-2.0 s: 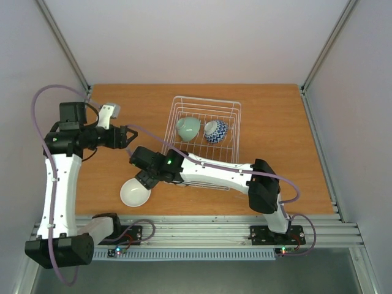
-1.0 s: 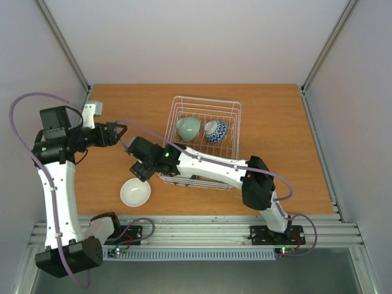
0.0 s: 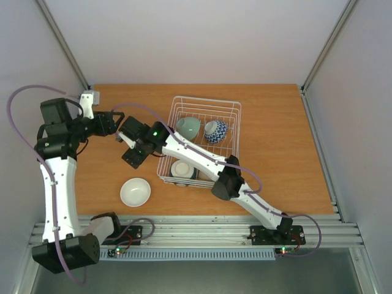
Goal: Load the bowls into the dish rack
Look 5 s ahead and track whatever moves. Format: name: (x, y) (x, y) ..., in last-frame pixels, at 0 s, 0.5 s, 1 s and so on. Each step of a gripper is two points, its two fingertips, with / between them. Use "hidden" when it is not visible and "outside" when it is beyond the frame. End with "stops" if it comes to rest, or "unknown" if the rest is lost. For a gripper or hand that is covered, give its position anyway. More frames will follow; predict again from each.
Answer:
orange bowl with white interior: (135, 192) (135, 192) (135, 192) (135, 193) (134, 194) (135, 187) (140, 158) (147, 137) (150, 140) (154, 140) (156, 140)
robot's left gripper: (107, 113)/(122, 114) (76, 112)/(94, 110) (64, 112)/(82, 107) (64, 113)/(82, 108) (67, 114)/(84, 108) (66, 112)/(85, 107) (72, 113)/(92, 109) (101, 116)/(115, 113) (123, 122)/(137, 121) (131, 127)/(142, 124) (136, 144)/(145, 137)
robot's right gripper: (132, 165)/(135, 146) (148, 166)/(151, 149) (143, 186)/(145, 168) (138, 187)/(140, 176) (140, 184)/(140, 184) (141, 181)/(141, 181) (143, 147)/(143, 146) (152, 131)/(152, 130) (158, 131)/(158, 131) (161, 135)/(162, 134) (164, 133)/(165, 133)

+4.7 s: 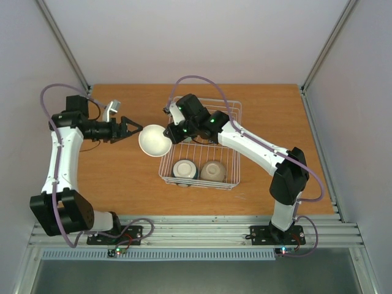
orange bowl with white interior: (155, 140) (156, 140) (156, 142) (156, 143) (156, 143) (156, 144) (156, 145) (161, 145) (171, 132) hidden hidden
robot's left gripper: (132, 133)/(142, 129) (140, 145)/(147, 137) (144, 143)/(147, 136) (144, 146)/(148, 139) (146, 146)/(149, 139) (147, 145)/(149, 140) (144, 146)/(148, 143) (151, 142)/(161, 146) (164, 131)/(175, 143) (185, 134)/(193, 148) (191, 142)/(198, 156)
robot's right gripper: (163, 135)/(163, 134) (165, 134)/(165, 133) (162, 137)/(163, 136) (161, 136)/(162, 136) (161, 137)/(161, 137) (161, 138)/(162, 137) (160, 138)/(167, 123) (184, 120)/(198, 103) (202, 123)/(219, 107) (212, 128)/(229, 112) (215, 130)/(233, 115)

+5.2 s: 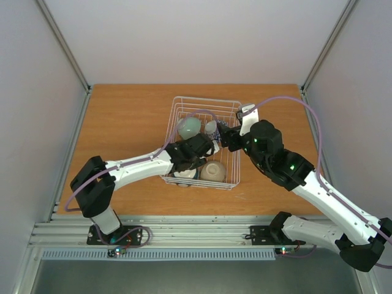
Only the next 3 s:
robot's left gripper: (193, 142)/(200, 156) (196, 143)/(201, 156) (196, 143)/(202, 158) (196, 144)/(204, 165) (194, 134)/(205, 156) (150, 108)/(171, 124) (131, 105)/(154, 116)
robot's right gripper: (216, 130)/(234, 115) (215, 132)/(232, 117) (215, 133)/(232, 117) (215, 133)/(232, 117) (212, 133)/(228, 117) (211, 135)/(231, 117) (219, 148)/(238, 130)

